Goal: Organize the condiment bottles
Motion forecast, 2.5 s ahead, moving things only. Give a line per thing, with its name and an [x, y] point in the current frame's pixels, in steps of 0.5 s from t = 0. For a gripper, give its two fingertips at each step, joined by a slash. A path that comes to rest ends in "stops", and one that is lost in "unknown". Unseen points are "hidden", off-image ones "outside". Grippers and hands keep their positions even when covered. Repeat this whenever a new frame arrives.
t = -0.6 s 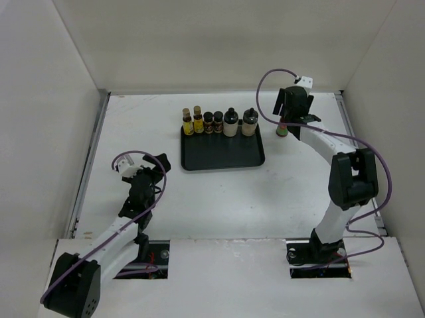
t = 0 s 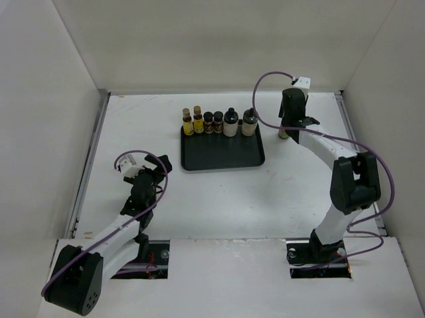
yellow-capped sauce bottle with green label: [284, 122] [262, 127] [254, 143] stops
robot's right gripper: [288, 108]/[296, 109] [264, 106]/[273, 107] [250, 127]/[258, 126] [246, 131]/[261, 131] [258, 121]/[282, 124] [291, 149]/[308, 162]

